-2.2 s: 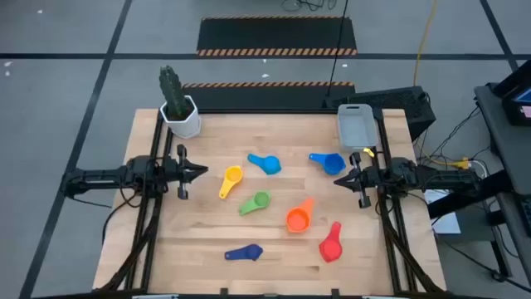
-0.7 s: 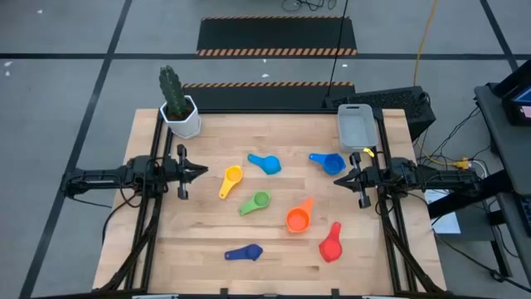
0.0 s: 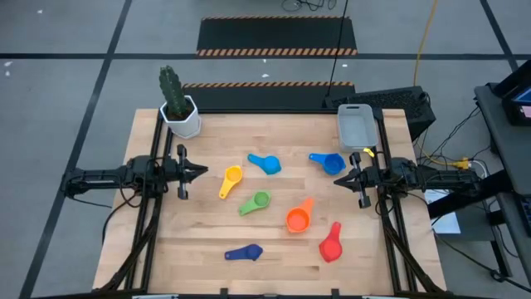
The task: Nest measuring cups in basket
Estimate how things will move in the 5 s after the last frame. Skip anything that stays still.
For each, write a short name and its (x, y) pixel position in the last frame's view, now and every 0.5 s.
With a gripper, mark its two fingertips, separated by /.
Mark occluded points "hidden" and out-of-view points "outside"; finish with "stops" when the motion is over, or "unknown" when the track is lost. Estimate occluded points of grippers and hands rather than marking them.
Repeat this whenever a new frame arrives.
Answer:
robot's right gripper: (332, 185)/(332, 185) (332, 185)/(332, 185) (332, 185)/(332, 185) (332, 185)/(332, 185) (332, 185)/(332, 185) (332, 183)/(332, 183) (337, 179)/(337, 179) (347, 163)/(347, 163) (324, 159)/(324, 153) (315, 192)/(314, 182) (314, 205)/(313, 195)

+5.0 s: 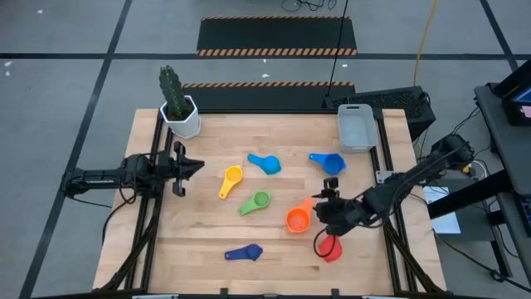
orange measuring cup: (300, 217) (300, 217) (300, 217) (296, 212) (293, 207) (290, 202) (285, 172) (281, 154) (278, 143) (274, 136) (272, 141)
robot's left gripper: (205, 163)/(205, 165) (205, 163)/(205, 165) (205, 162)/(205, 164) (205, 162)/(205, 164) (205, 162)/(205, 164) (205, 161)/(205, 163) (203, 158)/(203, 159) (213, 162)/(213, 163) (212, 151)/(213, 152) (229, 155)/(229, 156) (234, 157)/(235, 159)
robot's right gripper: (314, 205)/(313, 195) (313, 208)/(311, 194) (311, 205)/(310, 192) (305, 203)/(304, 194) (304, 200)/(304, 198) (301, 183)/(301, 183) (300, 161)/(300, 161) (292, 133)/(292, 132) (298, 118)/(298, 118) (289, 128)/(289, 128) (285, 133)/(285, 133)

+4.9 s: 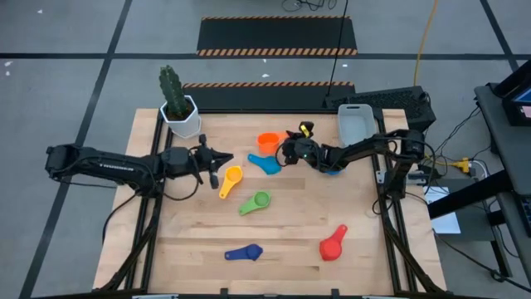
robot's right gripper: (287, 132)/(287, 132) (294, 128)/(294, 128) (292, 131)/(292, 131) (292, 138)/(293, 133) (290, 147)/(292, 139) (289, 154)/(292, 144) (308, 160)/(312, 147) (309, 159)/(314, 146) (314, 162)/(317, 152) (311, 166)/(312, 160) (307, 173)/(308, 167)

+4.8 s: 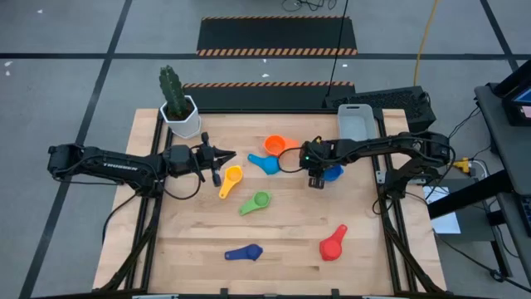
large blue measuring cup: (328, 169) (320, 174) (308, 179) (296, 185) (290, 184) (289, 189) (290, 197) (291, 205) (291, 208) (291, 211) (292, 213)
robot's left gripper: (236, 153)/(236, 155) (237, 155)/(237, 157) (236, 154)/(238, 160) (236, 151)/(238, 158) (237, 155)/(239, 162) (253, 165)/(254, 173) (269, 177)/(268, 185) (274, 187)/(272, 195) (276, 191)/(274, 199) (296, 194)/(291, 211) (298, 199)/(293, 213)
robot's right gripper: (309, 171)/(310, 165) (301, 175)/(301, 169) (291, 183)/(290, 176) (282, 189)/(281, 182) (277, 188)/(276, 181) (277, 193)/(276, 186) (282, 201)/(280, 193) (285, 214)/(281, 206) (294, 217)/(289, 210) stops

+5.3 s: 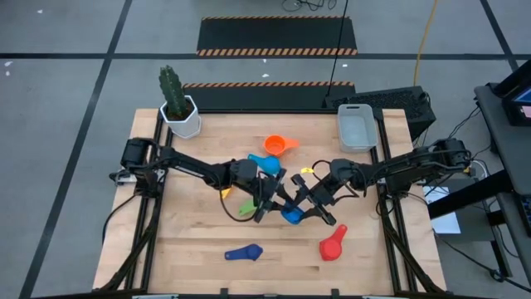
large blue measuring cup: (292, 213) (289, 217) (291, 208) (281, 190) (270, 172) (265, 163) (265, 162) (265, 164) stops
robot's left gripper: (295, 207)/(292, 212) (292, 207)/(292, 208) (294, 200)/(294, 200) (293, 188)/(293, 188) (273, 162)/(273, 163) (266, 157)/(266, 157) (265, 158)/(265, 159) (264, 159)/(264, 160) (265, 162)/(265, 163) (266, 160)/(269, 169) (257, 155)/(259, 163)
robot's right gripper: (293, 218)/(288, 211) (290, 213)/(285, 206) (289, 203)/(286, 195) (291, 185)/(291, 172) (290, 180)/(294, 164) (280, 171)/(283, 159) (277, 168)/(278, 163) (278, 166)/(280, 159) (276, 165)/(276, 164) (278, 165)/(278, 165) (287, 157)/(287, 157)

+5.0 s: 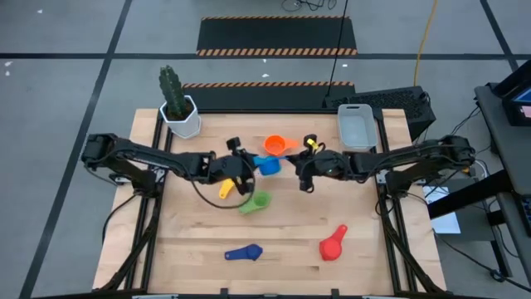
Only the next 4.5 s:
large blue measuring cup: (270, 164) (279, 155) (282, 145) (279, 140) (275, 141) (277, 142) stops
robot's left gripper: (257, 155)/(259, 163) (239, 151)/(241, 158) (238, 151)/(241, 158) (239, 148)/(242, 155) stops
robot's right gripper: (287, 157)/(287, 157) (297, 152)/(297, 152) (301, 137)/(301, 137) (295, 133)/(295, 133) (291, 132)/(291, 132) (292, 137)/(292, 135) (292, 141)/(292, 133) (299, 141)/(301, 131) (301, 144)/(303, 134) (293, 156)/(297, 144)

